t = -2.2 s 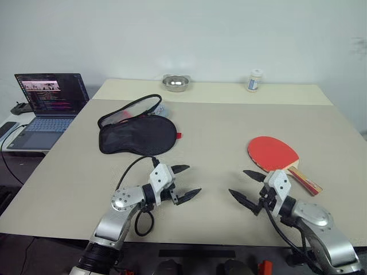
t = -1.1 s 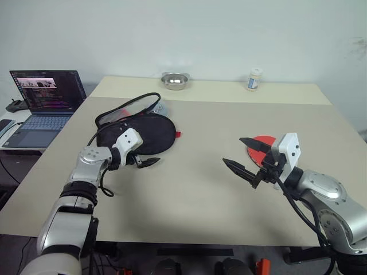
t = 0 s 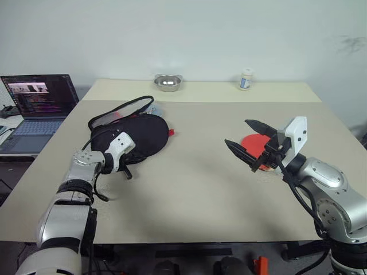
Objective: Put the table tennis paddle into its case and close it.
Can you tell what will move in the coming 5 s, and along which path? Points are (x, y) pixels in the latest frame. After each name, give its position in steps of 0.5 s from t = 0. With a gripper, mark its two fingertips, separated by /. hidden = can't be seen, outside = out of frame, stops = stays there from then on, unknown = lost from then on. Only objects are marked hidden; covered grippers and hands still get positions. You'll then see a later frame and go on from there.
red and black paddle case: (129, 130) (168, 131) (183, 133) (182, 133) (183, 134) (181, 134) (179, 135) (178, 136) (188, 142) (199, 148) (194, 144)
red table tennis paddle: (272, 157) (280, 160) (277, 158) (276, 158) (276, 158) (274, 157) (271, 156) stops
blue and white plush keychain: (153, 111) (170, 109) (181, 111) (182, 112) (182, 112) (180, 112) (177, 112) (175, 112) (180, 116) (184, 122) (179, 121)
left gripper: (143, 154)/(146, 157) (200, 159)/(202, 162) (217, 154)/(224, 166) (186, 154)/(193, 173) (170, 152)/(176, 171) (168, 151)/(174, 169) (169, 149)/(174, 168) (169, 150)/(175, 170) (171, 155)/(177, 175) (176, 159)/(181, 179) (180, 161)/(185, 182)
right gripper: (244, 120)/(224, 139) (246, 151)/(232, 174) (245, 161)/(232, 185) (240, 154)/(225, 174) (217, 166)/(202, 177) (207, 165)/(195, 172) (200, 159)/(193, 164) (197, 157)/(193, 159) (213, 159)/(210, 162) (234, 157)/(232, 160) (234, 142)/(229, 147)

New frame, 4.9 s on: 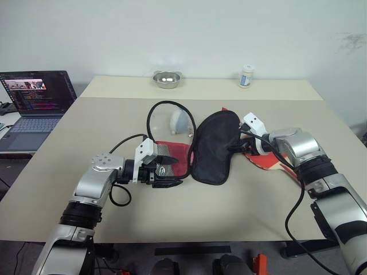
red and black paddle case: (194, 144) (193, 145) (193, 145) (194, 145) (200, 146) (205, 146) (204, 147) (205, 148) (205, 148) (205, 148) (208, 148)
red table tennis paddle: (270, 156) (270, 156) (270, 156) (270, 156) (270, 156) (270, 156) (271, 156) (272, 156) (272, 156) (273, 155) (280, 153)
left gripper: (179, 161)/(183, 182) (184, 163)/(189, 183) (183, 163)/(188, 183) (183, 163)/(188, 183) (183, 163)/(188, 184) (183, 164)/(188, 184) (186, 165)/(191, 185) (190, 165)/(194, 186) (198, 161)/(200, 183) (206, 151)/(208, 174) (205, 147)/(209, 171)
right gripper: (230, 146)/(228, 149) (248, 124)/(236, 137) (239, 141)/(228, 150) (229, 155)/(222, 163) (237, 153)/(232, 158) (244, 151)/(242, 154) (263, 149)/(253, 156) (285, 150)/(268, 161) (294, 160)/(277, 169) (292, 162)/(278, 169) (296, 163)/(288, 167)

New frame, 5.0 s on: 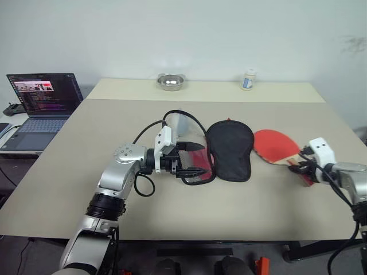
red and black paddle case: (208, 148) (206, 147) (206, 147) (206, 147) (206, 147) (206, 147) (207, 147) (213, 147) (225, 146) (232, 149) (232, 149)
red table tennis paddle: (280, 153) (292, 126) (228, 135) (232, 138) (231, 140) (230, 142) (230, 143) (234, 143) stops
left gripper: (205, 147)/(209, 171) (204, 148)/(207, 171) (205, 147)/(208, 171) (203, 147)/(207, 170) (196, 149)/(201, 172) (185, 154)/(191, 175) (172, 157)/(177, 173) (173, 154)/(174, 156) (205, 139)/(205, 141) (216, 133)/(216, 135) (202, 140)/(202, 142)
right gripper: (296, 163)/(288, 167) (304, 142)/(296, 145) (236, 148)/(229, 152) (240, 152)/(233, 155) (244, 147)/(234, 154) (252, 140)/(239, 153) (269, 137)/(253, 156) (292, 145)/(279, 169) (299, 147)/(285, 169) (286, 143)/(271, 159) (267, 146)/(251, 155)

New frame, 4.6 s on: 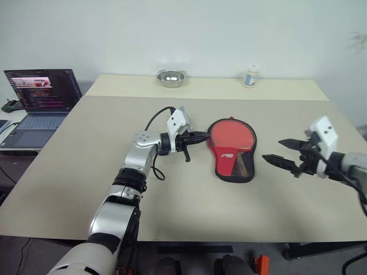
red and black paddle case: (232, 149) (232, 149) (231, 149) (220, 154) (209, 170) (216, 190) (220, 194) stops
red table tennis paddle: (233, 143) (233, 143) (232, 143) (221, 148) (209, 162) (215, 180) (219, 183) stops
blue and white plush keychain: (182, 123) (182, 123) (181, 124) (177, 125) (178, 130) (186, 144) (185, 146) (183, 146) (182, 146) (184, 145) (186, 144)
left gripper: (210, 134)/(210, 136) (200, 141)/(200, 144) (192, 147)/(192, 149) (188, 156)/(188, 158) (184, 173)/(184, 175) (182, 186)/(182, 188) (182, 187)/(182, 189) (182, 183)/(182, 186) (180, 162)/(184, 172) (179, 136)/(189, 154) (182, 137)/(192, 151)
right gripper: (278, 142)/(262, 155) (264, 147)/(249, 155) (250, 152)/(240, 156) (232, 159)/(228, 162) (220, 175)/(217, 178) (229, 195)/(225, 198) (241, 197)/(231, 203) (241, 179)/(227, 193) (222, 161)/(211, 179) (217, 168)/(204, 186) (213, 164)/(200, 182)

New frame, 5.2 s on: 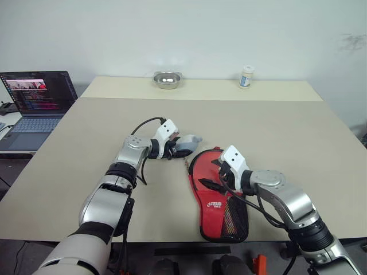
blue and white plush keychain: (188, 144) (193, 143) (206, 139) (243, 138) (254, 147) (259, 153) (251, 147) (254, 146) stops
left gripper: (184, 138)/(193, 151) (191, 141)/(196, 148) (206, 137)/(209, 141) (243, 135)/(245, 139) (254, 143)/(255, 148) (261, 143)/(260, 159) (234, 122)/(241, 140) (223, 133)/(227, 155) (227, 162)/(229, 185) (229, 163)/(232, 186) (229, 163)/(232, 186)
right gripper: (211, 162)/(198, 179) (214, 167)/(201, 185) (215, 170)/(202, 188) (213, 171)/(200, 190) (213, 172)/(200, 191) (213, 173)/(199, 192) (209, 171)/(194, 189) (230, 157)/(215, 178) (276, 132)/(256, 145) (264, 135)/(247, 143) (257, 142)/(251, 145)

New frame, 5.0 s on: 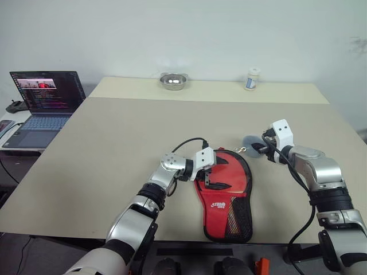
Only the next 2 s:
blue and white plush keychain: (256, 146) (282, 176) (276, 207) (262, 239) (248, 270)
right gripper: (257, 142)/(251, 145) (286, 172)/(280, 175) (289, 185)/(285, 197) (286, 194)/(283, 217) (283, 203)/(281, 237)

